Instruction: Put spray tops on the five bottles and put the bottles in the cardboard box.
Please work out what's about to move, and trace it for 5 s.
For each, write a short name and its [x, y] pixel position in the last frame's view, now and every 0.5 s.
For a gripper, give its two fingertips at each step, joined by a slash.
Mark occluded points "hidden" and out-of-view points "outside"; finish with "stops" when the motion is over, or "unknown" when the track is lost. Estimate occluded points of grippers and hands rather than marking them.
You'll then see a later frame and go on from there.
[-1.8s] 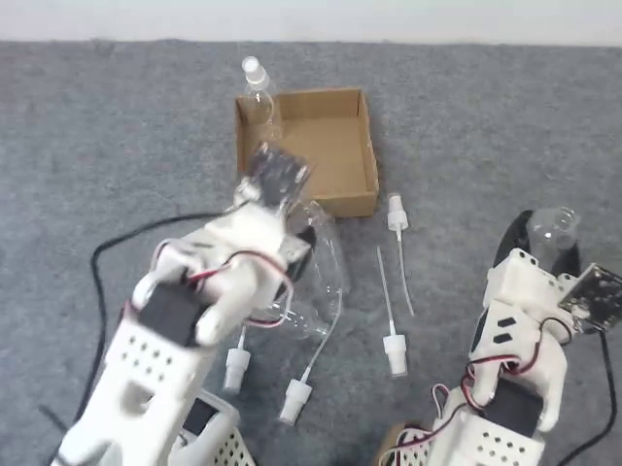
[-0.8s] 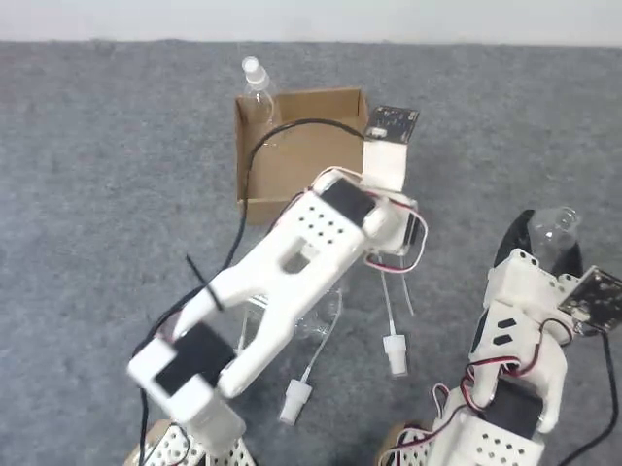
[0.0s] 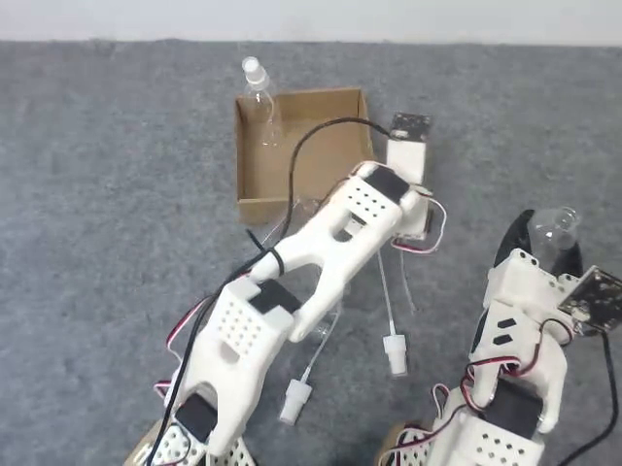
white spray top with tube: [399, 238] [397, 236] [394, 236] [392, 235] [393, 230] [396, 224] [388, 216] [373, 211] [345, 198] [300, 160] [241, 165]
clear plastic bottle: [549, 239] [549, 239] [549, 239] [549, 239] [549, 239] [549, 239] [537, 237] [495, 235] [443, 239] [400, 248] [341, 276]
left gripper: [392, 219]/[417, 221] [387, 216]/[407, 217] [388, 214]/[405, 215] [389, 211]/[406, 213] [391, 205]/[408, 207] [394, 197]/[411, 199] [386, 185]/[403, 187] [369, 172]/[387, 173] [336, 156]/[357, 156] [283, 134]/[310, 132] [220, 145]/[249, 135]
right gripper: [534, 210]/[578, 241] [534, 210]/[578, 241] [534, 210]/[578, 241] [534, 210]/[578, 241] [534, 210]/[578, 241] [534, 210]/[578, 241] [520, 208]/[565, 237] [473, 210]/[521, 226] [416, 221]/[466, 221] [373, 235]/[420, 226] [312, 275]/[352, 252]

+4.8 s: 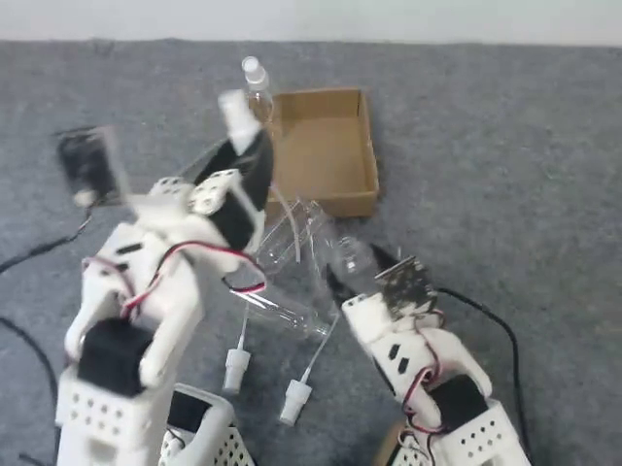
white spray top with tube: [256, 159] [220, 175] [218, 182] [240, 197] [263, 213] [283, 231] [300, 253] [307, 262] [305, 264] [306, 264] [312, 264]
clear plastic bottle: [357, 267] [318, 290] [312, 287] [313, 287] [313, 287] [316, 286] [321, 286] [324, 285] [319, 285] stops
left gripper: [234, 136]/[263, 126] [198, 158]/[226, 149] [195, 170]/[224, 160] [218, 184]/[248, 176] [241, 198]/[272, 192] [261, 209]/[297, 208] [277, 216]/[325, 224] [265, 206]/[319, 215] [228, 190]/[267, 189] [201, 190]/[240, 186] [252, 207]/[289, 213]
right gripper: [328, 264]/[370, 244] [290, 290]/[324, 265] [281, 287]/[315, 259] [281, 287]/[315, 259] [282, 287]/[316, 258] [284, 286]/[319, 257] [288, 285]/[326, 253] [289, 282]/[327, 251] [288, 282]/[323, 254] [289, 280]/[324, 253] [289, 274]/[324, 246]

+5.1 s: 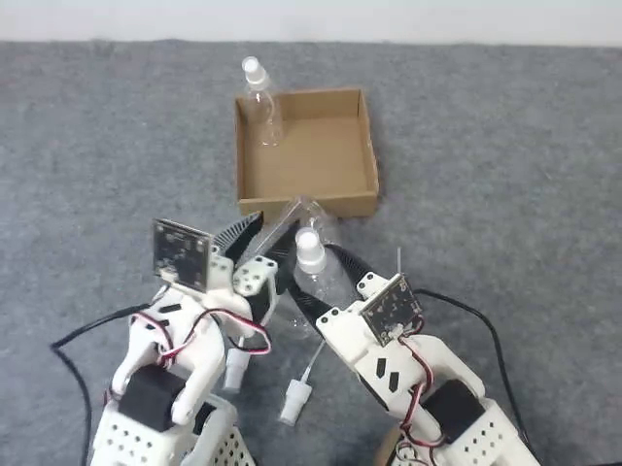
white spray top with tube: [313, 264] [328, 279] [332, 274] [338, 270] [339, 269] [339, 269] [340, 266] [372, 254] [353, 177] [333, 100] [319, 86]
clear plastic bottle: [320, 281] [326, 285] [330, 281] [336, 277] [337, 277] [337, 276] [338, 272] [358, 244] [345, 185] [333, 127] [320, 116]
left gripper: [262, 211]/[299, 218] [284, 217]/[320, 232] [264, 217]/[300, 225] [206, 209]/[243, 210] [175, 207]/[210, 205] [166, 215]/[199, 211] [150, 228]/[178, 224] [139, 249]/[170, 244] stops
right gripper: [289, 273]/[325, 245] [291, 275]/[322, 247] [298, 271]/[330, 245] [306, 266]/[337, 243] [308, 266]/[338, 244] [308, 266]/[338, 244] [307, 262]/[339, 239] [319, 232]/[361, 201] [313, 166]/[357, 147] [307, 100]/[354, 92] [299, 93]/[340, 85]

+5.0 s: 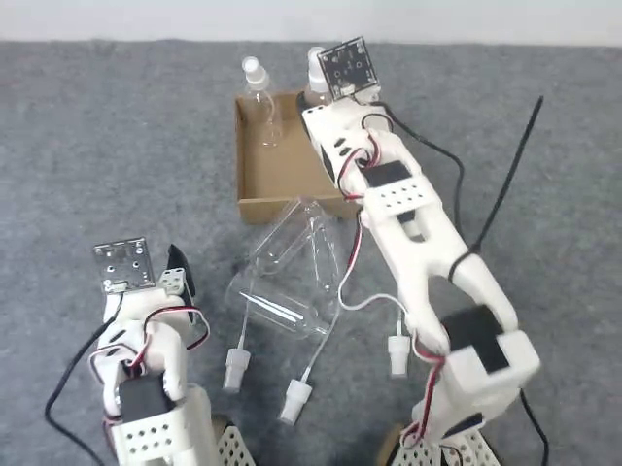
white spray top with tube: [319, 86] [339, 80] [347, 77] [345, 91] [349, 91] [355, 87] [359, 86] [349, 91] [347, 93] hidden hidden
clear plastic bottle: [320, 116] [336, 107] [343, 105] [341, 116] [343, 117] [346, 115] [347, 115] [344, 120] stops
right gripper: [299, 93]/[340, 85] [315, 84]/[359, 80] [323, 81]/[365, 78] [321, 95]/[363, 91] [324, 98]/[365, 94] [327, 98]/[368, 95] [330, 99]/[370, 96] [328, 101]/[366, 98] [329, 108]/[365, 103] stops

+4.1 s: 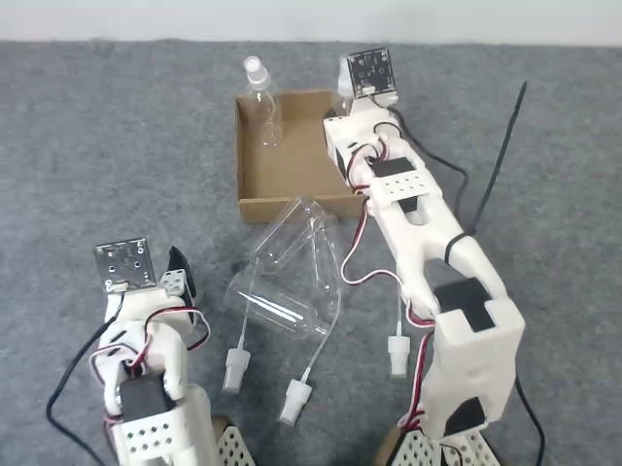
white spray top with tube: [347, 93] hidden hidden hidden hidden hidden hidden hidden hidden hidden [318, 73]
clear plastic bottle: [343, 122] [343, 122] [344, 122] [344, 123] [345, 123] [345, 124] [345, 125] [345, 126] [339, 125] [333, 124] [330, 127]
right gripper: [329, 110]/[365, 105] [327, 108]/[365, 103] [325, 106]/[365, 102] [324, 107]/[366, 103] [328, 113]/[367, 109] [328, 113]/[367, 108] [328, 116]/[367, 110] [328, 119]/[367, 112] [321, 120]/[359, 112] [315, 118]/[353, 109] [312, 126]/[349, 117]

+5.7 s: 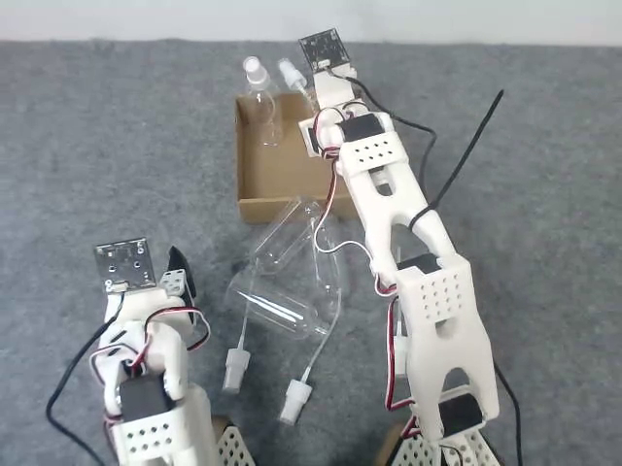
white spray top with tube: [302, 91] [303, 90] [303, 89] [302, 88] [286, 80] [281, 76] [279, 81] stops
clear plastic bottle: [327, 130] [324, 134] [323, 135] [322, 134] [316, 114] [308, 106] [298, 91] [302, 77] [333, 92] [373, 118] [420, 152]
left gripper: [142, 249]/[173, 246] [142, 249]/[173, 246] [142, 249]/[173, 246] [142, 249]/[173, 246] [142, 249]/[173, 246] [143, 249]/[173, 246] [143, 249]/[173, 246] [143, 249]/[173, 246] [143, 249]/[173, 246] [157, 255]/[186, 253] [192, 267]/[220, 270]
right gripper: [310, 132]/[347, 122] [307, 137]/[343, 126] [306, 139]/[342, 128] [305, 138]/[341, 126] [300, 121]/[337, 109] [294, 115]/[330, 101] [283, 104]/[321, 89] [286, 97]/[328, 81] [311, 115]/[368, 93] [346, 140]/[414, 117] [388, 166]/[456, 149]

